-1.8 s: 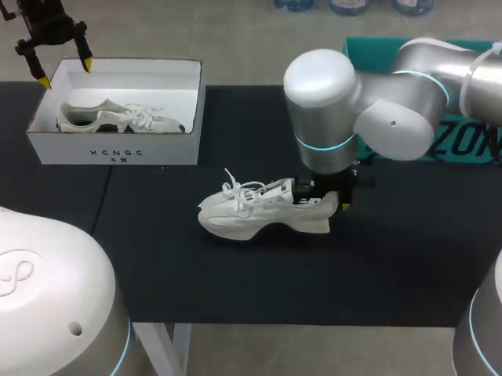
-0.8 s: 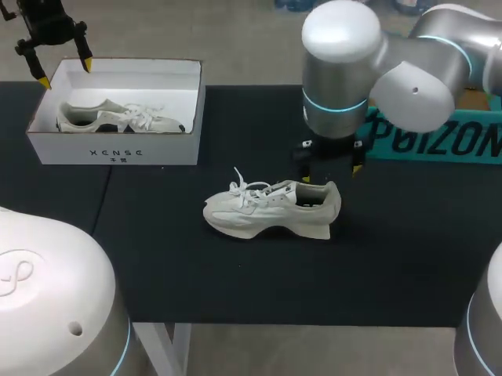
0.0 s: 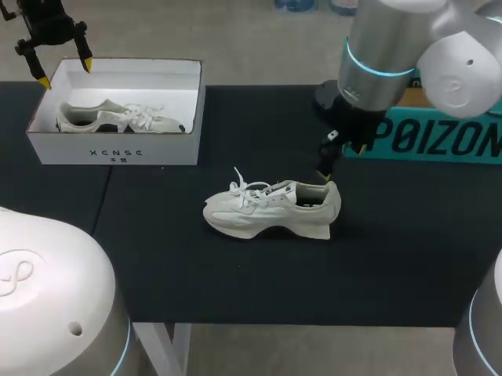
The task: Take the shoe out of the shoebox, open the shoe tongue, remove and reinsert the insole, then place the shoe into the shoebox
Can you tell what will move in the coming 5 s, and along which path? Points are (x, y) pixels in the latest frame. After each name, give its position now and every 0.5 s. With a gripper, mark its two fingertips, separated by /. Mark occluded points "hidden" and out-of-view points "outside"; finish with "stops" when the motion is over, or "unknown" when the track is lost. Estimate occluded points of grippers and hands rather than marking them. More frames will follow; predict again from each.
robot's left gripper: (85, 73)/(51, 88) (85, 73)/(51, 88) (85, 73)/(51, 88) (72, 44)/(37, 62) (103, 39)/(66, 57) (114, 44)/(76, 60) (134, 37)/(103, 59) (138, 37)/(121, 66) (153, 35)/(157, 66) (161, 35)/(179, 64) (164, 44)/(183, 73)
robot's right gripper: (325, 178)/(353, 154) (327, 174)/(348, 145) (343, 188)/(349, 157) (354, 202)/(359, 173) (355, 214)/(358, 183) (355, 214)/(356, 182) (353, 222)/(354, 191) (356, 224)/(354, 194) (345, 227)/(347, 197) (330, 232)/(333, 202) (319, 234)/(322, 204)

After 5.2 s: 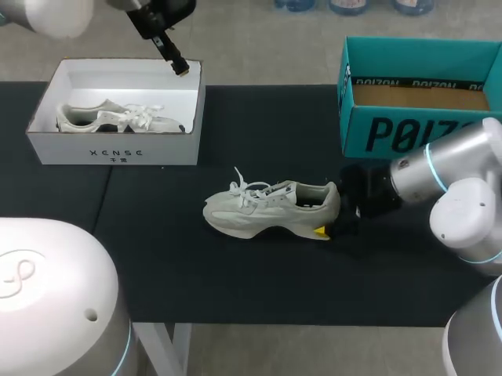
robot's left gripper: (164, 44)/(183, 72) (168, 43)/(187, 72) (172, 70)/(198, 93) (176, 113)/(216, 126) (181, 144)/(224, 147) (220, 161)/(262, 156) (254, 164)/(294, 166) (264, 183)/(304, 186) (250, 190)/(287, 194) (277, 188)/(287, 188) (259, 183)/(259, 183)

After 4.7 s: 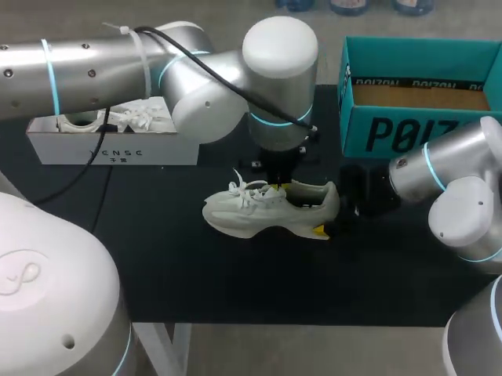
robot's left gripper: (279, 186)/(280, 186) (246, 183)/(247, 183) (216, 196)/(217, 196) (210, 197)/(220, 195) (214, 163)/(252, 167) (221, 139)/(257, 155) (261, 144)/(276, 159) (273, 155)/(273, 155) (275, 173)/(275, 173) (279, 172)/(279, 172) (287, 178)/(287, 178)

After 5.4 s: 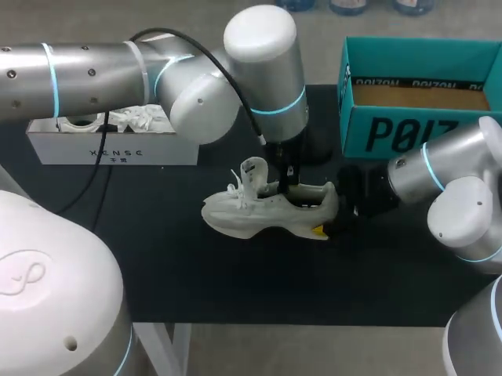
blue insole: (273, 213) (273, 213) (273, 213) (273, 213) (273, 213) (273, 213) (274, 212) (275, 209) (275, 208) (275, 205) (276, 193)
robot's left gripper: (294, 183)/(294, 183) (293, 194)/(293, 194) (297, 204)/(297, 204) (289, 215)/(289, 215) (285, 219)/(283, 226) (284, 215)/(281, 224) (284, 203)/(282, 224) (283, 215)/(283, 217) (287, 215)/(287, 215) (282, 197)/(282, 197) (269, 188)/(269, 188)

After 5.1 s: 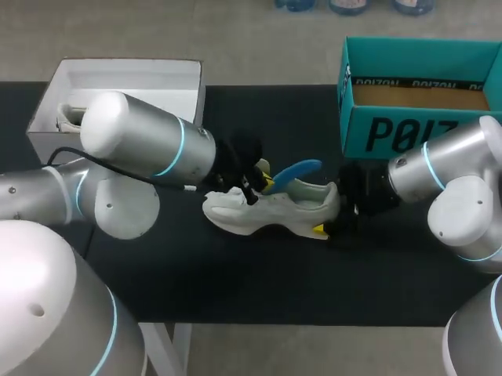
blue insole: (276, 190) (290, 173) (308, 154) (312, 139) (321, 128) (329, 90) (318, 96) (325, 128) (322, 145) (320, 162) (318, 169)
robot's left gripper: (270, 185)/(270, 185) (285, 171)/(285, 171) (308, 148)/(308, 148) (305, 134)/(305, 134) (311, 130)/(311, 130) (321, 85)/(321, 85) (309, 93)/(309, 93) (314, 120)/(314, 120) (310, 133)/(310, 133) (308, 150)/(308, 150) (299, 164)/(299, 164)

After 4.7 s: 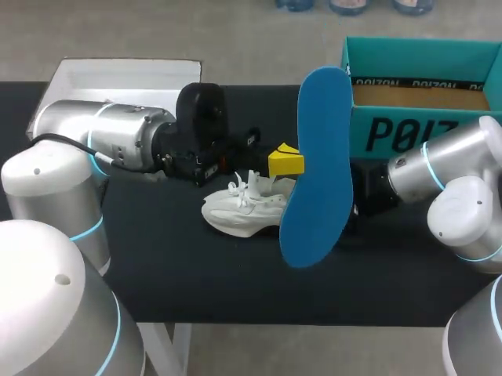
robot's right gripper: (315, 232)/(318, 207) (315, 233)/(318, 206) (320, 228)/(323, 197) (324, 212)/(327, 181) (325, 203)/(326, 172) (323, 197)/(326, 167) (324, 196)/(328, 166) (324, 196)/(328, 166) (324, 196)/(327, 165) (306, 197)/(307, 168) (287, 201)/(289, 177)

